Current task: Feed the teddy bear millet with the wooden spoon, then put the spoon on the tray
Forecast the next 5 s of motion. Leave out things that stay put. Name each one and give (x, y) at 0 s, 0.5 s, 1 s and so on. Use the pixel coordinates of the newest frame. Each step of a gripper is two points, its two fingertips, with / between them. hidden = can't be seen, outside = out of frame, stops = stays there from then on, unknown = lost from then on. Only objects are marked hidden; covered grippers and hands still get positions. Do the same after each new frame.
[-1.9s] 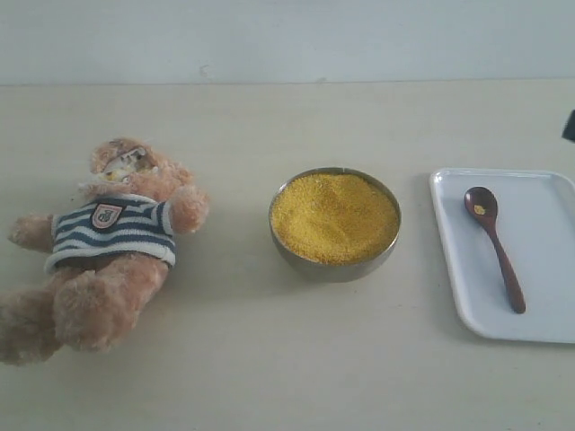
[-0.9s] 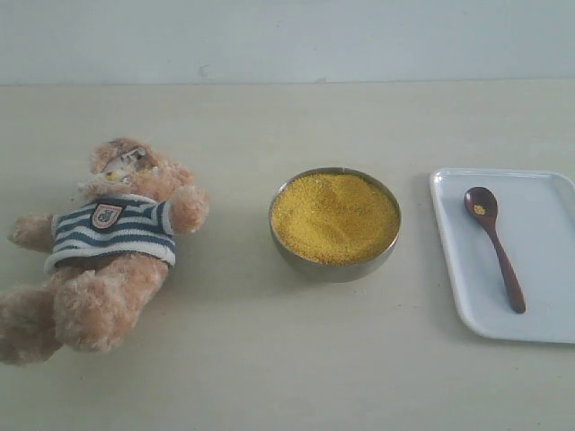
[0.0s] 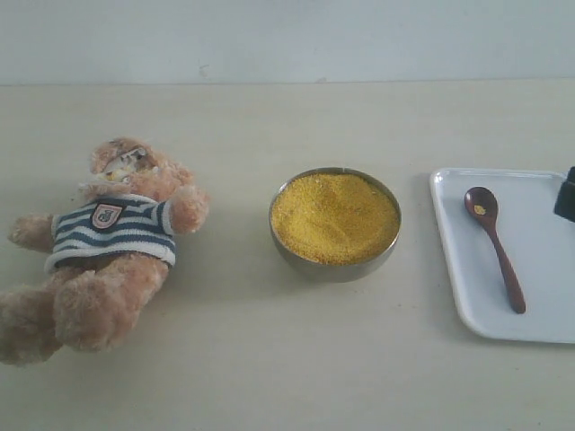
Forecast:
robot's left gripper: outside outside outside outside (1, 189)/(21, 186) (1, 189)/(21, 186) (23, 232)/(69, 217) (36, 239)/(66, 229) (48, 235)/(52, 234) (45, 230)/(48, 229) (21, 203)/(24, 202)
robot's right gripper: (571, 186)/(573, 187) (488, 214)/(540, 218) (486, 217)/(538, 222) (477, 229)/(528, 233) (475, 235)/(525, 240) (476, 233)/(526, 238) (486, 231)/(535, 238) (496, 242)/(522, 246) (502, 223)/(511, 224) (497, 226)/(505, 227) (512, 180)/(521, 182)

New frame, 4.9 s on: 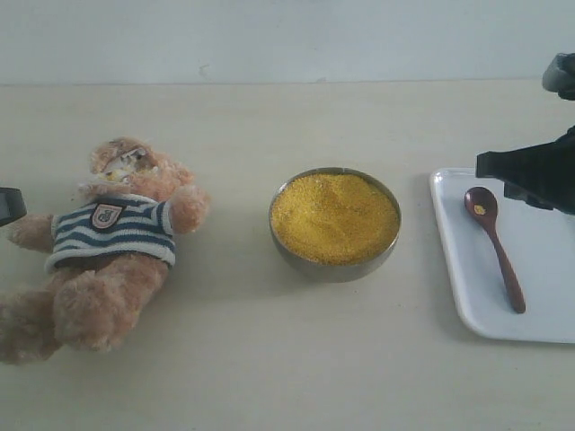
robot's left gripper: (22, 204)/(26, 204) (21, 203)/(24, 202) (21, 203)/(24, 202) outside outside outside outside outside outside outside outside
robot's right gripper: (508, 191)/(516, 192) (516, 172)/(525, 173) (516, 172)/(525, 174) (540, 171)/(549, 173) outside outside stops

